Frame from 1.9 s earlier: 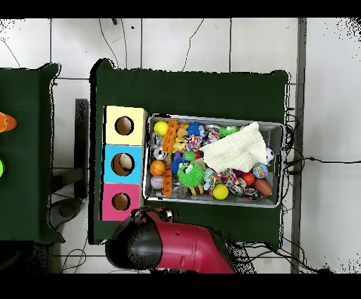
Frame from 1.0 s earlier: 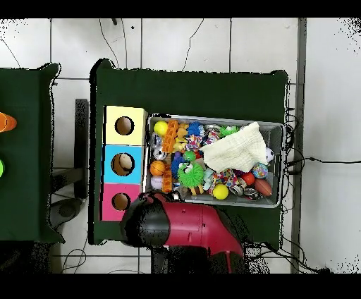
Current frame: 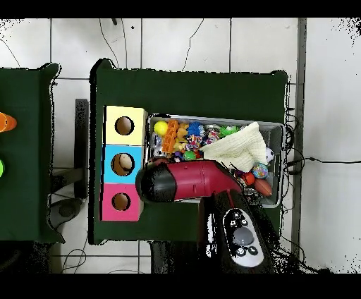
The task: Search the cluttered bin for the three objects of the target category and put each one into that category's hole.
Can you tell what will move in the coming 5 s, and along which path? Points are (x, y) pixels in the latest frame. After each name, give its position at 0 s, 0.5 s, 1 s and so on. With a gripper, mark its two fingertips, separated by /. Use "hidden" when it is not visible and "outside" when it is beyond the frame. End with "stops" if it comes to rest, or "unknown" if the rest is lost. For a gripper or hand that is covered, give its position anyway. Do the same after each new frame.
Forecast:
gripper: (160, 161)/(172, 158) (158, 142)/(169, 139) (164, 130)/(175, 126) (158, 127)/(168, 123) (152, 122)/(163, 118) (155, 124)/(165, 120) (154, 128)/(165, 124) (153, 137)/(163, 133) (155, 143)/(165, 139) stops

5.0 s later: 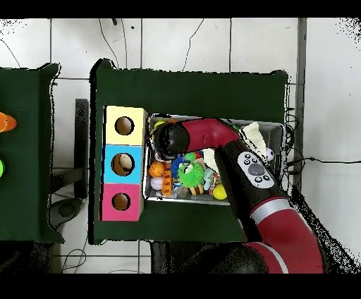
gripper: (155, 141)/(165, 137) (153, 143)/(163, 139) (154, 141)/(163, 138) (156, 139)/(158, 138) (156, 140)/(158, 139) (162, 137)/(164, 136) (163, 130)/(166, 129) (160, 133)/(163, 132) (147, 138)/(150, 137) (123, 139)/(125, 138) (111, 143)/(113, 142)

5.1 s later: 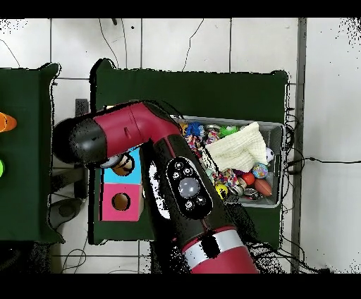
gripper: (111, 143)/(113, 142) (112, 143)/(114, 142) (111, 145)/(113, 144) (112, 147)/(115, 146) (116, 149)/(118, 148) (121, 152)/(124, 150) (121, 157)/(123, 156) (120, 158)/(122, 157) (121, 158)/(124, 157) (117, 161)/(127, 156) (117, 161)/(127, 156)

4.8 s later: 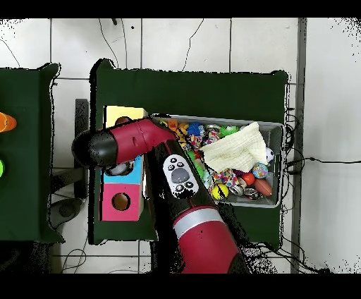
gripper: (117, 161)/(127, 156) (116, 161)/(127, 155) (114, 156)/(125, 150) (118, 148)/(130, 143) (145, 141)/(157, 136) (182, 134)/(194, 131) (197, 133)/(210, 130) (192, 135)/(204, 132) (191, 142)/(203, 138) (193, 146)/(204, 141) (192, 150)/(202, 145)

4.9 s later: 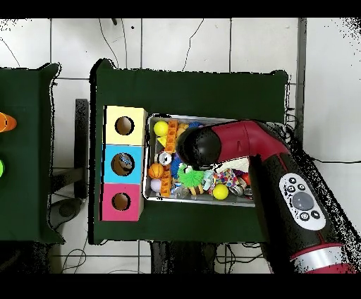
green spiky toy with eyes: (191, 175) (191, 175) (191, 175) (191, 175) (191, 175) (191, 175) hidden hidden (185, 168) (186, 168) (189, 171)
gripper: (192, 149)/(203, 144) (191, 151)/(201, 146) (190, 152)/(200, 147) (186, 157)/(196, 152) (184, 163)/(194, 158) (186, 178)/(196, 173) (192, 183)/(202, 177) (190, 176)/(199, 170) (182, 155)/(191, 151) (180, 155)/(189, 150) (176, 151)/(186, 146)

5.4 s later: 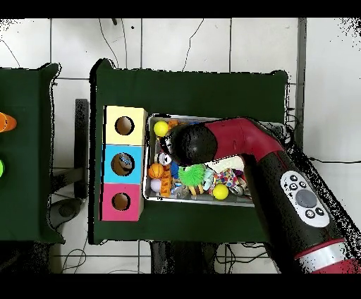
gripper: (170, 140)/(181, 135) (170, 138)/(182, 133) (176, 156)/(186, 149) (179, 174)/(188, 167) (187, 190)/(196, 184) (189, 194)/(198, 188) (182, 189)/(190, 183) (173, 190)/(181, 183) stops

